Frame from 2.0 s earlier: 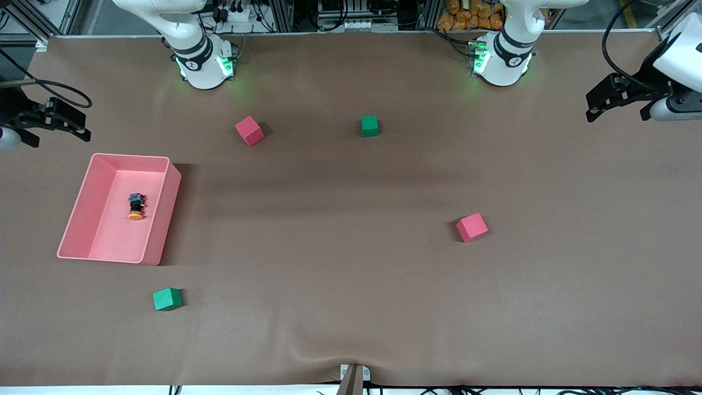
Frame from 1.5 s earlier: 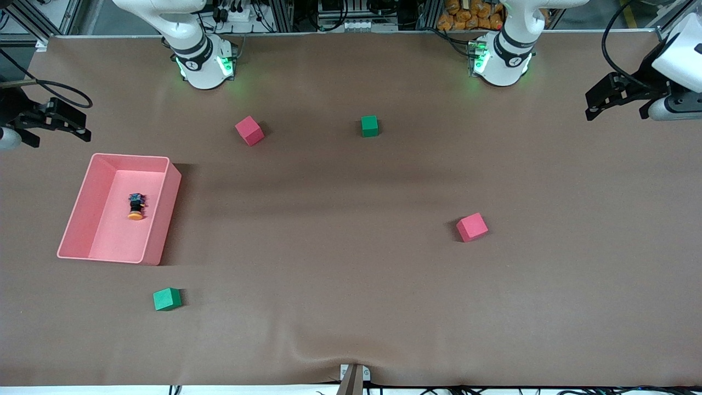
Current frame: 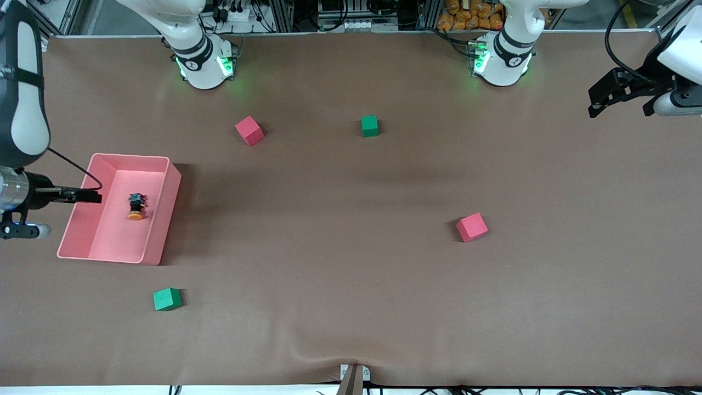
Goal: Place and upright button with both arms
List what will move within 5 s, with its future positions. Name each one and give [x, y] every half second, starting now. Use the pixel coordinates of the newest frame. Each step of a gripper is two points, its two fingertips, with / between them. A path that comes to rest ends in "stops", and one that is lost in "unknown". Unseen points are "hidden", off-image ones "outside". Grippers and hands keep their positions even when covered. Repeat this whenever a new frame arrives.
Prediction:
black push button with orange cap: [136, 206] [136, 206] [136, 206] [136, 206] [134, 206] [121, 207] [111, 211] [165, 214] [265, 217] [347, 213] [357, 207]
robot's left gripper: [594, 113]/[645, 111] [592, 113]/[643, 111] [589, 114]/[641, 112] [593, 115]/[643, 112] [588, 119]/[639, 116] [587, 118]/[637, 116] [586, 118]/[637, 116] [583, 122]/[633, 120] [564, 138]/[611, 137] [535, 150]/[579, 152] [496, 164]/[533, 168]
robot's right gripper: [63, 197]/[98, 198] [87, 204]/[118, 206] [102, 205]/[129, 207] [118, 209]/[144, 210] [128, 211]/[142, 211] [125, 214]/[134, 214] [100, 214]/[110, 213] [167, 221]/[178, 222] [283, 229]/[294, 231] [341, 217]/[351, 217] [348, 217]/[367, 215]

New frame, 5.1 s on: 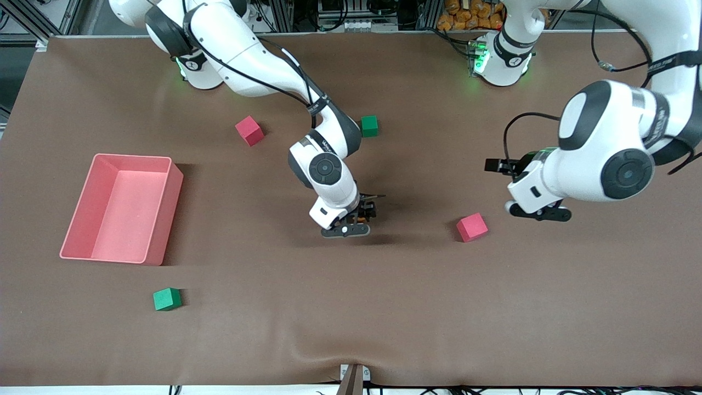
robot's left gripper: [490, 167]/[527, 171] [432, 180]/[466, 183] [379, 193]/[411, 194] [352, 195]/[381, 193] [352, 198]/[378, 196] [351, 200]/[374, 199] [349, 201]/[371, 200] stops
robot's right gripper: [341, 221]/[365, 219] [266, 245]/[299, 246] [136, 239]/[175, 243] [68, 203]/[109, 208] [66, 168]/[108, 173] [70, 161]/[113, 162] [46, 152]/[94, 154] stops

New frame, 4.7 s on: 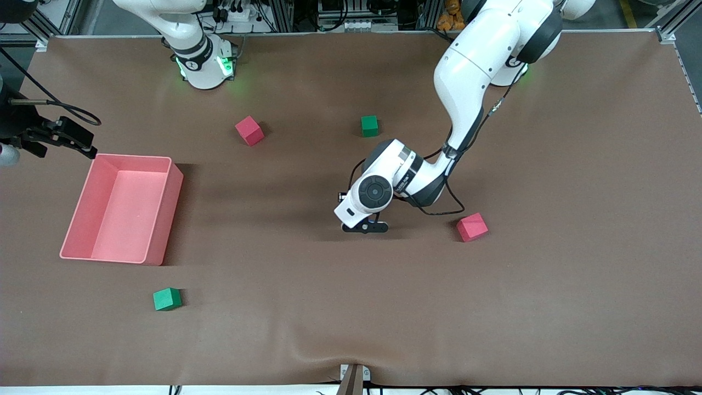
black push button with orange cap: hidden hidden hidden [331, 216] [327, 221] [326, 230] [329, 235] [328, 235] stops
robot's left gripper: [350, 200]/[367, 200] [353, 201]/[366, 201] [351, 204]/[364, 204] [333, 208]/[346, 207] [315, 216]/[328, 214] [315, 230]/[329, 228] [325, 241]/[339, 240] [321, 242]/[335, 241] [323, 238]/[336, 237] [324, 235]/[336, 234] [312, 227]/[337, 226]

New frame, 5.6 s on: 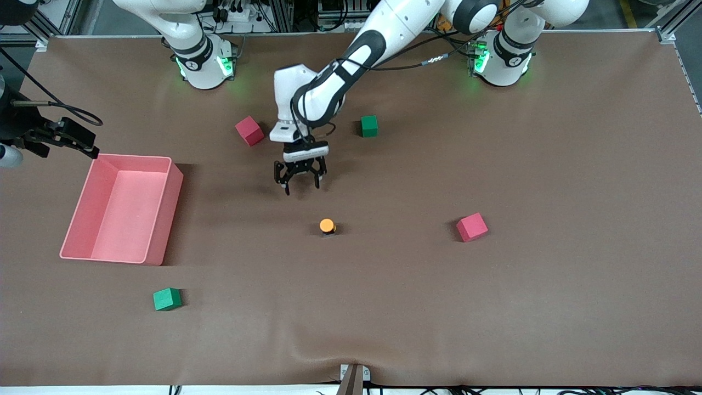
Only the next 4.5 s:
robot's left gripper: [289, 196]/[316, 190] [289, 170]/[316, 159] [318, 170]/[353, 157] [395, 195]/[436, 185] [520, 201]/[567, 200] [583, 172]/[631, 176] [595, 136]/[645, 141] [603, 138]/[655, 144] [614, 143]/[666, 146] [612, 130]/[662, 132]

